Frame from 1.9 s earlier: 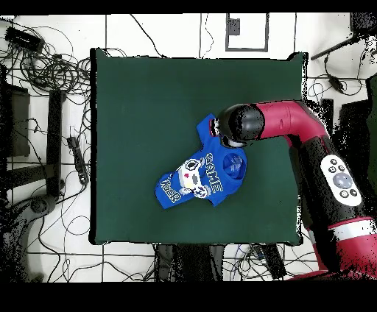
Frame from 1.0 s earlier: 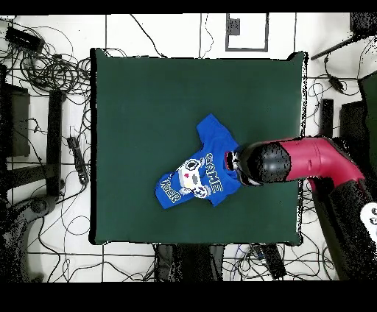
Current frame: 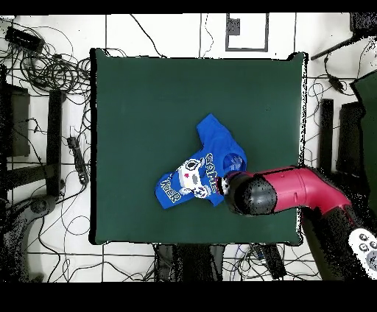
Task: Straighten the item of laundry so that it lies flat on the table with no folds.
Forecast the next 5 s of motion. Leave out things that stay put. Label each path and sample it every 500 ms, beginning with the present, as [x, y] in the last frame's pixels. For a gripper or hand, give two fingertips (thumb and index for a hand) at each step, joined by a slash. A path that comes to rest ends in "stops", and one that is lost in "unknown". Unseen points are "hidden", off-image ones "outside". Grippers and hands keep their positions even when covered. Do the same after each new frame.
human hand: outside outside outside outside outside [38, 27]/[35, 34] [41, 20]/[36, 23] outside outside outside outside
gripper: [226, 180]/[238, 178] [224, 194]/[236, 192] [218, 201]/[230, 199] [210, 203]/[221, 201] [203, 213]/[214, 211] [205, 219]/[216, 218] [209, 218]/[219, 217] [207, 216]/[218, 215] [206, 216]/[216, 215] [207, 215]/[217, 214] [209, 205]/[220, 204]

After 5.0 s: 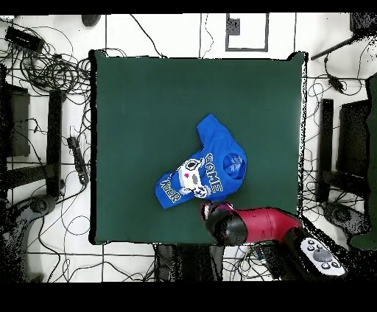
blue printed T-shirt: [206, 168] [204, 167] [203, 164] [199, 162] [191, 161] stops
gripper: [209, 204]/[220, 204] [203, 197]/[214, 196] [196, 188]/[208, 186] [185, 179]/[197, 177] [166, 175]/[178, 172] [157, 177]/[168, 175] [151, 178]/[163, 176] [153, 176]/[165, 174] [188, 165]/[201, 166] [219, 166]/[231, 168] [228, 171]/[241, 173]

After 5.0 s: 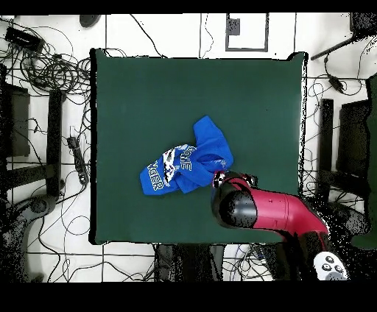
blue printed T-shirt: [190, 161] [190, 161] [190, 161] [190, 161] [190, 161] [190, 161] [190, 160] [189, 158] [187, 157] [179, 154] [164, 152]
gripper: [229, 175]/[242, 177] [222, 186]/[234, 186] [210, 196]/[221, 196] [197, 204]/[208, 203] [190, 201]/[201, 200] [192, 192]/[204, 191] [199, 176]/[211, 176] [190, 163]/[202, 162] [181, 159]/[192, 158] [162, 151]/[173, 150] [147, 145]/[158, 144]

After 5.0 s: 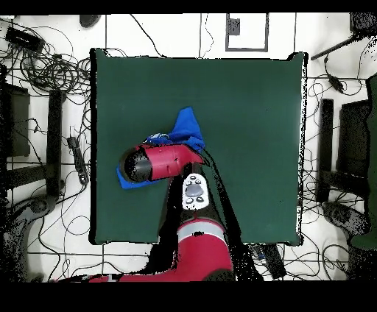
gripper: [153, 148]/[164, 147] [147, 144]/[158, 144] [164, 144]/[170, 144] [180, 149]/[180, 149] [182, 156]/[190, 157] [192, 168]/[204, 170] [199, 178]/[210, 180] [192, 186]/[203, 187] [186, 187]/[197, 188] [179, 187]/[190, 187] [172, 186]/[184, 186]

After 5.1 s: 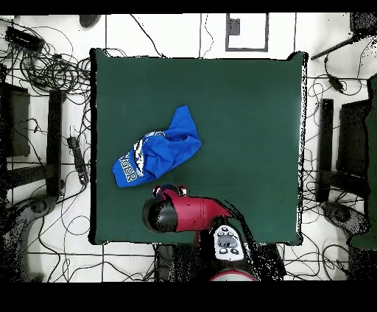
gripper: [171, 186]/[182, 186] [164, 185]/[175, 186] [158, 185]/[170, 185] [157, 186]/[168, 187] [157, 188]/[168, 189] [155, 188]/[166, 189] [152, 186]/[163, 187] [149, 182]/[160, 184] [152, 176]/[162, 178] [152, 171]/[163, 174] [153, 168]/[163, 172]

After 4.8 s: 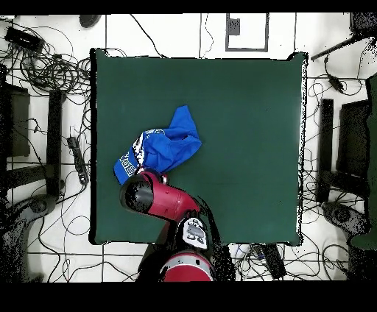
blue printed T-shirt: [160, 149] [160, 149] [161, 149] [162, 149] [162, 149] [162, 149] [164, 151] [173, 156] [183, 161] [193, 165] [212, 168]
human hand: outside outside outside outside outside outside outside outside outside [31, 19]/[28, 24] [36, 26]/[33, 33]
gripper: [153, 169]/[163, 173] [153, 167]/[164, 171] [158, 165]/[168, 169] [163, 163]/[173, 168] [168, 164]/[168, 164] [169, 164]/[169, 164] [181, 167]/[181, 167] [211, 175]/[211, 175] [233, 187]/[233, 187] [245, 193]/[245, 193] [262, 193]/[262, 193]

